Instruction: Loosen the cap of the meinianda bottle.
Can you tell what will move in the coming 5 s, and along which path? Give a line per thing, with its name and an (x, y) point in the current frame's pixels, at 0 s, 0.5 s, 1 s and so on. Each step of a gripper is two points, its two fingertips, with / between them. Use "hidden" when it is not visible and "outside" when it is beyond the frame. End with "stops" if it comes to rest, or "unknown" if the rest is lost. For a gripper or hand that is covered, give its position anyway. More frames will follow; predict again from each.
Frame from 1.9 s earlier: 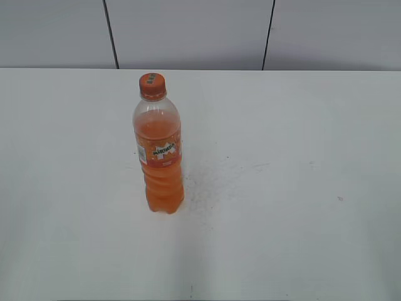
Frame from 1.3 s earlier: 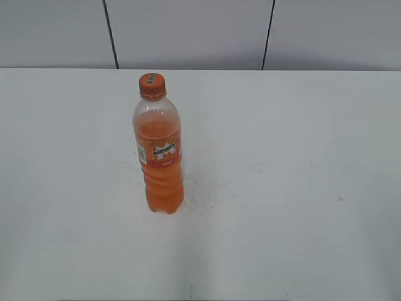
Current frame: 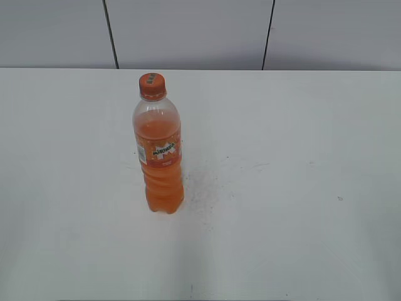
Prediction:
left gripper: outside outside outside outside (35, 55)/(34, 48) (76, 113)/(65, 94) (132, 179)/(130, 152) (165, 194)/(159, 161) (171, 188)/(165, 162) stops

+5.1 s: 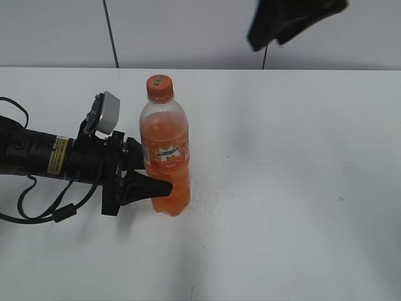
right gripper: (254, 49)/(280, 43) (173, 71)/(199, 61) (148, 89)/(175, 77) (150, 98)/(177, 86) (151, 99)/(171, 85) (155, 99)/(163, 81) (159, 98)/(156, 78) (139, 67)/(151, 50) (143, 61)/(180, 54) (148, 88)/(183, 79) (150, 92)/(176, 80)

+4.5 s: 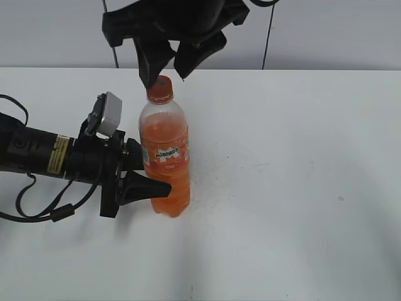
right gripper: (148, 88)/(184, 79) (150, 92)/(176, 80) (152, 96)/(168, 80) (155, 98)/(160, 78) (159, 99)/(152, 75) (163, 98)/(152, 65) (151, 79)/(170, 66) (144, 78)/(183, 67) (148, 87)/(176, 72) (152, 97)/(169, 78) (156, 104)/(163, 81)

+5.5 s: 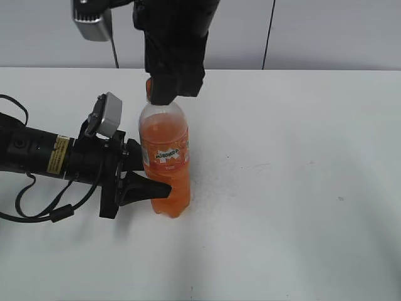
right gripper: (160, 103)/(157, 77) (134, 65)/(183, 51) (143, 95)/(187, 85) (152, 99)/(173, 81) (161, 103)/(159, 78) (163, 107)/(156, 76) (134, 74)/(176, 55) (139, 89)/(184, 82) (144, 97)/(178, 89) (152, 101)/(166, 85) (160, 105)/(156, 79)

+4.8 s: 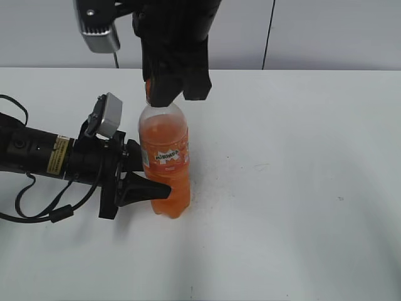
right gripper: (160, 105)/(157, 79) (161, 105)/(155, 79) (159, 100)/(153, 67) (151, 84)/(165, 57) (139, 65)/(187, 57) (139, 95)/(179, 86) (145, 94)/(171, 83) (152, 99)/(165, 77) outside outside outside

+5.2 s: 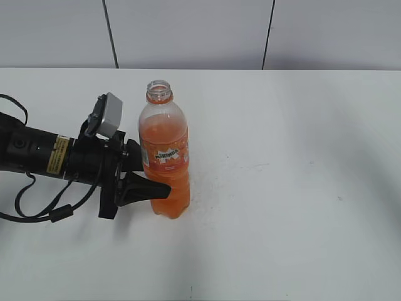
orange bottle cap: hidden (368, 102) hidden hidden hidden hidden (323, 176) stops
left gripper: (170, 191)/(164, 164) (170, 191)/(164, 164) (170, 191)/(164, 164) (170, 191)/(164, 164) (166, 192)/(160, 165) (147, 199)/(143, 169) (128, 206)/(127, 173) (52, 113)/(57, 91) outside outside outside
right gripper: outside (353, 102)/(357, 88) (318, 152)/(330, 140) (307, 166)/(320, 156) (308, 171)/(320, 157) (315, 155)/(327, 139) (322, 139)/(333, 120) (337, 84)/(350, 64) outside outside outside

